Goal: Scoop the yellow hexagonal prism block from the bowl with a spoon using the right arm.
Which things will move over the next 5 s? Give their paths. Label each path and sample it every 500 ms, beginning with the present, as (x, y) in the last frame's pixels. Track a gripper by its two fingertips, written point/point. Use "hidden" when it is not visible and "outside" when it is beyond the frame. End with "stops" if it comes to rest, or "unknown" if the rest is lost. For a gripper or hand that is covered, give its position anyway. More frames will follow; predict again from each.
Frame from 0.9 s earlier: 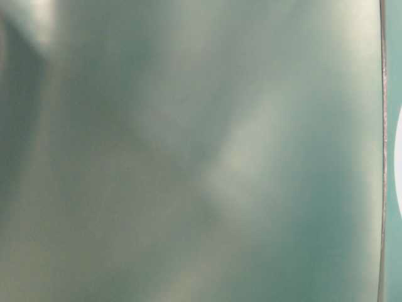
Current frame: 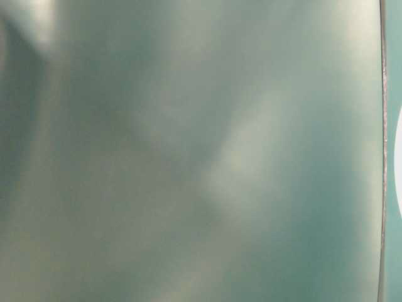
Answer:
red plastic spoon: hidden hidden hidden hidden hidden hidden hidden (369, 35) (373, 63) (386, 75) (396, 83)
robot's right gripper: outside outside outside outside outside outside outside outside/(342, 15) (342, 58)/(336, 64) (381, 76)/(373, 81) outside/(401, 83)

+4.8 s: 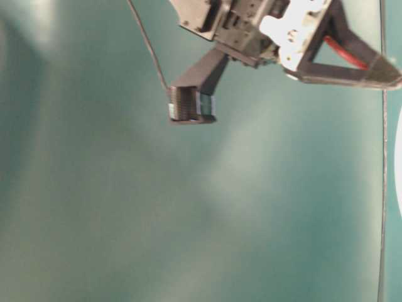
red plastic spoon: (396, 79) (396, 90) (396, 102) (396, 119) (396, 134) (399, 147) (398, 150) (349, 138) (250, 117) (225, 107) (225, 107)
yellow hexagonal prism block: hidden hidden hidden hidden hidden hidden hidden hidden (255, 166) (231, 153) (230, 153)
robot's right gripper: (398, 80)/(389, 84) outside outside outside/(397, 134) (400, 148)/(389, 143) (392, 157)/(381, 151) (398, 155)/(386, 149) (351, 134)/(342, 130) (211, 92)/(218, 94) (203, 89)/(210, 92) (202, 88)/(210, 92)

